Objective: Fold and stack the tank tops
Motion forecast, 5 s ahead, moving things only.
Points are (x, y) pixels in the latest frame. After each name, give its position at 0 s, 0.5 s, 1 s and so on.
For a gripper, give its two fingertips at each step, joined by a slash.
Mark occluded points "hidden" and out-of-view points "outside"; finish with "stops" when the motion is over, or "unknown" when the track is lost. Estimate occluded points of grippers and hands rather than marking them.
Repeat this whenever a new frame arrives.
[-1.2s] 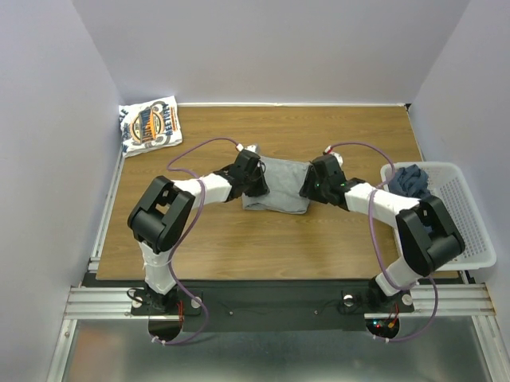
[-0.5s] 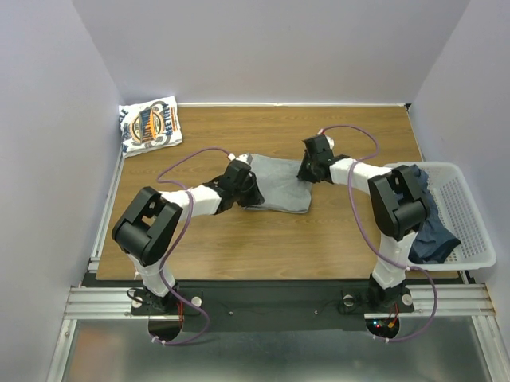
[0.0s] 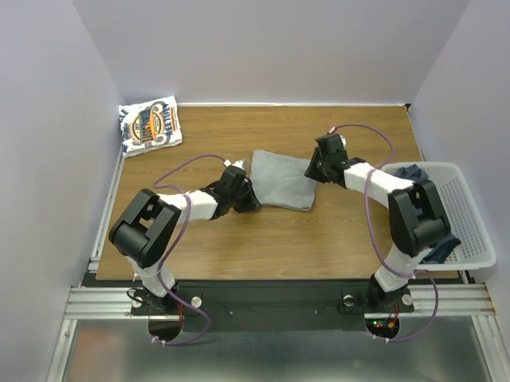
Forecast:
folded gray tank top: (282, 180) (282, 180) (282, 180) (282, 180) (282, 180) (258, 165) (215, 138) (193, 124) (185, 118) (177, 114) (165, 115)
robot's left gripper: (259, 206)/(261, 206) (248, 167)/(260, 164) (247, 179)/(262, 175) (250, 177)/(263, 174) (259, 177)/(261, 176) (235, 163)/(236, 163) (196, 124)/(197, 124) (169, 107)/(170, 107) (169, 98)/(169, 98) (162, 95)/(163, 95) (140, 99)/(141, 98)
robot's right gripper: (306, 173)/(310, 175) (300, 204)/(305, 205) (305, 212)/(309, 214) (305, 212)/(309, 214) (304, 212)/(311, 214) (293, 197)/(309, 200) (291, 197)/(307, 199) (287, 196)/(303, 198) stops

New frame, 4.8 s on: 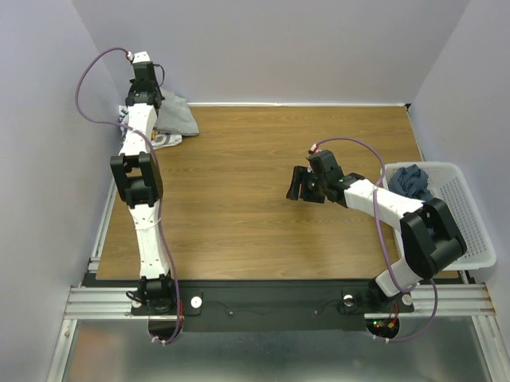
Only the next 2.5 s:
folded gray tank top: (169, 114) (158, 116) stops
robot's left gripper: (150, 97)/(150, 96) (132, 103)/(132, 103) (133, 114)/(133, 114) (128, 121)/(134, 118) (128, 122)/(146, 114) (219, 139)/(241, 136)
robot's right gripper: (286, 197)/(302, 199) (286, 197)/(302, 199) (286, 197)/(302, 199) (286, 196)/(302, 198) (286, 191)/(303, 193) (295, 177)/(315, 179)

